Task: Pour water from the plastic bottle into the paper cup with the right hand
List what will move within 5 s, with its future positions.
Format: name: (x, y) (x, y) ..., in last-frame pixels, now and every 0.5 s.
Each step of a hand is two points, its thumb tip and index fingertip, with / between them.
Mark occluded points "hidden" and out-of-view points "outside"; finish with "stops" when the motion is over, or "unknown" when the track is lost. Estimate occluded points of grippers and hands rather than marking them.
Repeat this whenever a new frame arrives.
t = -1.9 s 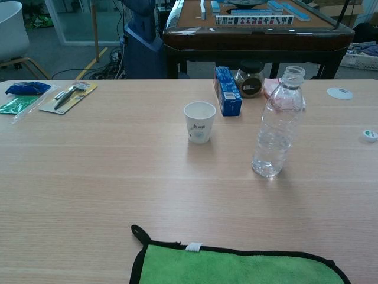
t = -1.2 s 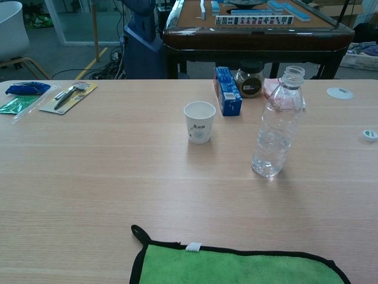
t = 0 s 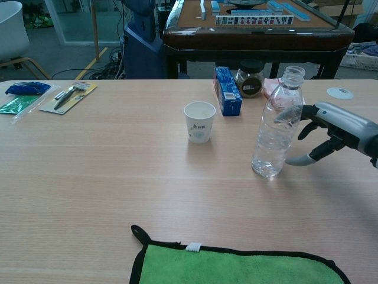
clear plastic bottle: (278, 123) (272, 125) (269, 126) (271, 123) (271, 114) (264, 98) (247, 96) (234, 97) (242, 90) (251, 88) (258, 93)
five-fingered robot hand: (286, 161)/(275, 121) (272, 164)/(260, 123) (262, 160)/(254, 121) (261, 157)/(258, 123) (262, 146)/(261, 115) (262, 128)/(257, 99) (251, 122)/(243, 95) (244, 118)/(233, 94) (254, 109)/(241, 86) (265, 106)/(250, 85) (275, 109)/(258, 89)

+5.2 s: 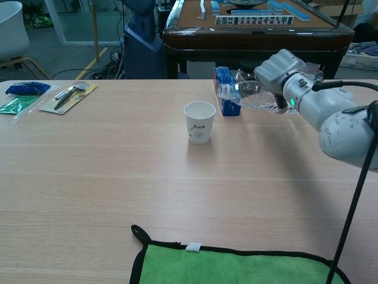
clear plastic bottle: (262, 95) (262, 100) (256, 97) (252, 93) (248, 91) (247, 90) (247, 93) (248, 97) (258, 100) (274, 101) (292, 111)
five-fingered robot hand: (279, 111)/(261, 91) (282, 114)/(262, 95) (278, 110)/(256, 92) (274, 105)/(252, 88) (272, 102)/(248, 86) (271, 101)/(247, 85) (269, 108)/(248, 88) (261, 118)/(247, 93) (261, 126)/(254, 99) (268, 134)/(266, 105) (281, 143)/(281, 114)

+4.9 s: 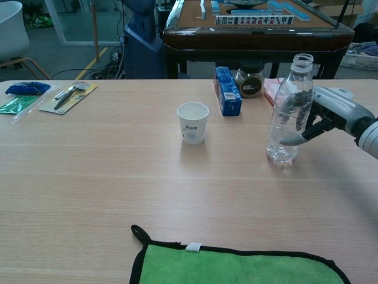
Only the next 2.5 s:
clear plastic bottle: (291, 110) (296, 117) (302, 115) stops
five-fingered robot hand: (281, 142)/(280, 114) (284, 149)/(285, 117) (301, 146)/(290, 111) (342, 141)/(327, 104) outside outside

